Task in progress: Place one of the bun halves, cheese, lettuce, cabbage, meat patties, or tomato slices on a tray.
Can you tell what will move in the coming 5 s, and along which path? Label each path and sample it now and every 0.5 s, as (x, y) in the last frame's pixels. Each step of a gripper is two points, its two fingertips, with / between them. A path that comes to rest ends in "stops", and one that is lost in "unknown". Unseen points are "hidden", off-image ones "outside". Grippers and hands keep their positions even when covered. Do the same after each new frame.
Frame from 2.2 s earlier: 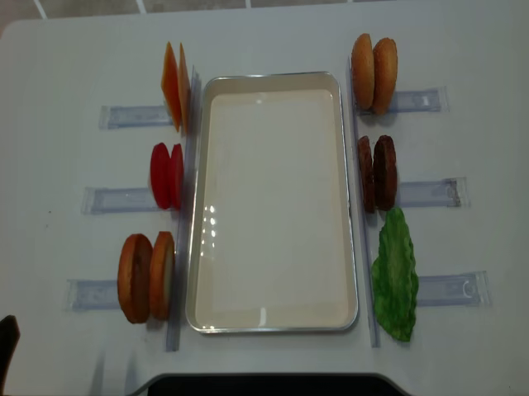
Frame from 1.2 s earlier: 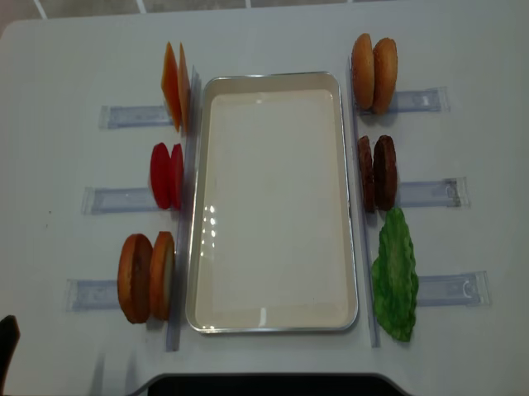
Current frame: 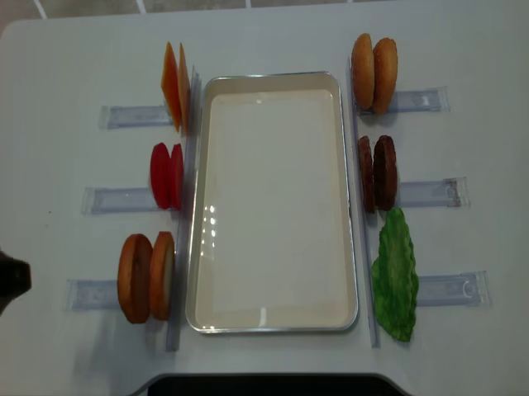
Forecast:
black robot gripper: (29, 276)/(0, 285) (67, 252)/(29, 264) (70, 250)/(32, 263) (72, 250)/(34, 263) (85, 248)/(49, 262) (98, 254)/(61, 261) (132, 259)/(95, 262) (166, 264)/(131, 264) (171, 266)/(136, 266) (174, 268)/(141, 268) (176, 269)/(144, 270)

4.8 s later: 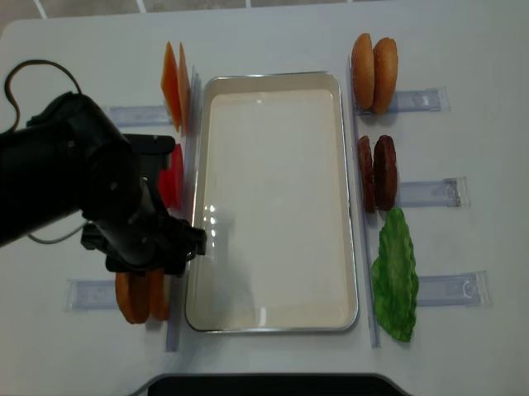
bun half with pale cut face: (162, 276) (162, 276) (160, 277) (170, 262) (180, 248) (201, 234) (231, 221) (264, 207) (273, 212) (275, 215) (275, 218)
black robot gripper: (176, 269)/(143, 270) (175, 270)/(146, 271) (166, 272)/(150, 272) (175, 257)/(160, 256) (185, 242)/(170, 239) (204, 228)/(191, 228) (230, 214)/(221, 221) (261, 200)/(254, 210) (271, 206)/(264, 215) (273, 210)/(266, 219) (274, 212)/(266, 221)

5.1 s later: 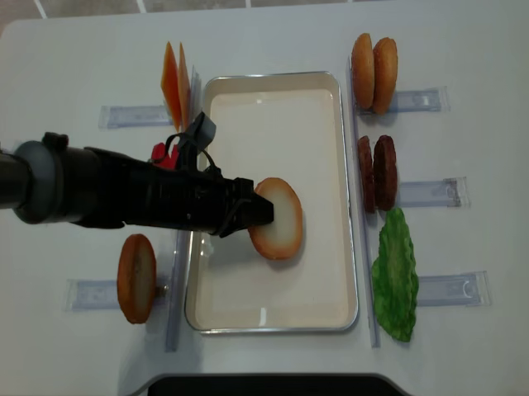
bun half with pale cut face: (275, 219) (273, 221) (271, 225) (269, 230) (267, 233) (264, 238) stops
black robot gripper: (274, 213)/(266, 222) (277, 211)/(262, 228) (278, 212)/(258, 233) (273, 221)/(252, 239) (262, 216)/(237, 230) (233, 201)/(203, 206) (172, 158)/(137, 157) (113, 123)/(75, 124) (72, 133)/(35, 133) (32, 231)/(9, 236) (21, 292)/(0, 296)

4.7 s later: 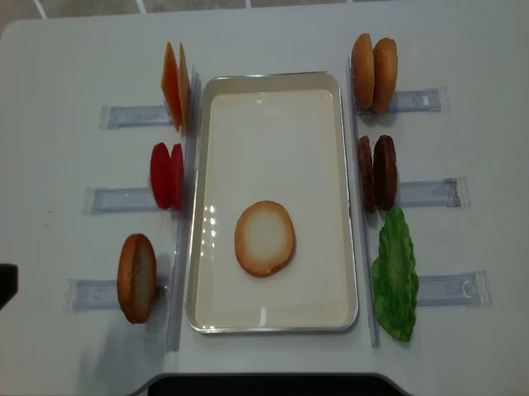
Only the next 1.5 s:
black robot gripper: (17, 277)/(0, 285) (22, 299)/(0, 302) (7, 309)/(0, 312) (16, 317)/(0, 319)

